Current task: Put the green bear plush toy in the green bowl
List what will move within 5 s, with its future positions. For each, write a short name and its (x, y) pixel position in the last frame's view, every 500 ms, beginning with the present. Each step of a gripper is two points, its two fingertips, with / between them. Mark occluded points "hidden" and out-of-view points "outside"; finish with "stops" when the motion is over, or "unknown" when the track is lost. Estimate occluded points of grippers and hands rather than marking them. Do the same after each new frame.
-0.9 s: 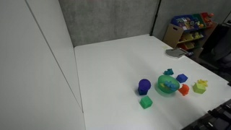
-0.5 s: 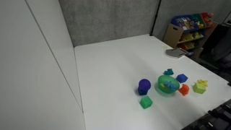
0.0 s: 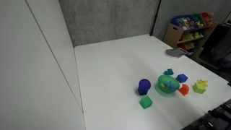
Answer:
gripper: outside outside (225, 43)/(211, 44) (205, 49)/(194, 51) (191, 53)/(182, 56) (182, 57)/(174, 61) (177, 61)/(170, 65) (176, 66)/(169, 70) (175, 69)/(168, 72) (173, 70)/(167, 73) (170, 70)/(167, 72)

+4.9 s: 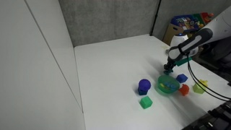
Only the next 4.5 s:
dark teal toy bear: (168, 71) (165, 65) (169, 64) (174, 68) (175, 78) (172, 80) (170, 81) stops
gripper: (171, 70)/(167, 72) (167, 63)/(164, 64) (169, 59)/(166, 60) (180, 67)/(177, 68) (178, 76)/(175, 78) (177, 76)/(172, 79) (180, 66)/(171, 71) (188, 57)/(178, 63) (201, 46)/(189, 51) (219, 36)/(205, 39)

